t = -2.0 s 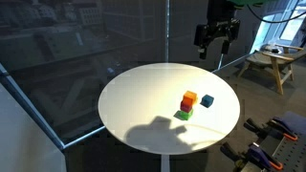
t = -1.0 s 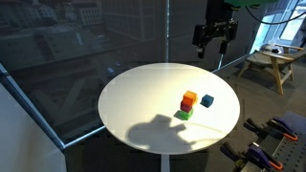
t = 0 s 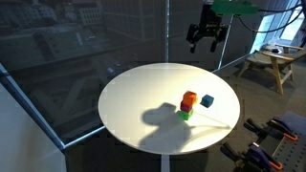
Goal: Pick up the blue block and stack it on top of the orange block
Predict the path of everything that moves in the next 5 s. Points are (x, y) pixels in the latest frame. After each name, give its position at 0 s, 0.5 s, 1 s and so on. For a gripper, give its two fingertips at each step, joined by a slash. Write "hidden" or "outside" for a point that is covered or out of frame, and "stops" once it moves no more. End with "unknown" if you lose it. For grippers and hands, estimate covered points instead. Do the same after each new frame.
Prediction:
gripper: (212, 52)/(193, 53) (213, 56)/(195, 57) (212, 60)/(195, 61) (214, 63)/(199, 65) (218, 64)/(205, 67) (222, 64)/(211, 69) (223, 69)/(212, 74) (221, 75)/(210, 80) (218, 80)/(207, 85) stops

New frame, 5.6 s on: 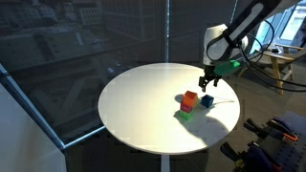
blue block: (207, 101) (207, 101) (207, 101) (207, 101) (207, 101) (207, 101) (207, 101) (207, 99) (207, 96) (207, 93) (204, 89)
gripper: (215, 87)/(204, 92) (215, 89)/(204, 94) (214, 89)/(203, 93) (214, 92)/(204, 96) (214, 92)/(205, 98) (213, 95)/(204, 100) (213, 98)/(206, 103) (212, 99)/(207, 103) (213, 97)/(208, 100) (211, 91)/(206, 94) (209, 87)/(203, 90)

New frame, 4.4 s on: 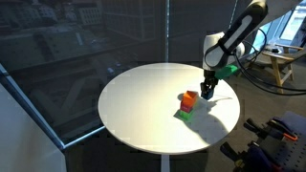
blue block: (207, 94) (205, 90) (201, 86) (199, 82) (199, 80) (201, 81) (199, 83) (198, 86) (195, 87) (193, 87) (190, 88)
gripper: (212, 92)/(206, 95) (210, 88)/(204, 91) (206, 84)/(200, 87) (204, 80)/(198, 83) (204, 77)/(198, 81) (206, 78)/(200, 82) (205, 80)/(200, 85) (203, 83)/(198, 87) (200, 84)/(196, 88) (198, 83)/(193, 88) (195, 85)/(190, 89)

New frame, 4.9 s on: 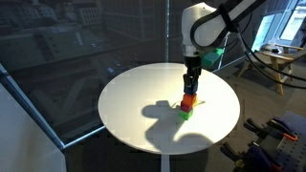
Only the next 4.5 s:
gripper: (196, 84)/(191, 89) (194, 84)/(188, 90) (196, 81)/(188, 89) (203, 75)/(194, 82) (208, 70)/(199, 78) (217, 73)/(207, 79) (225, 75)/(214, 81) (230, 73)/(219, 79) (232, 72)/(221, 78) (232, 72)/(221, 78)

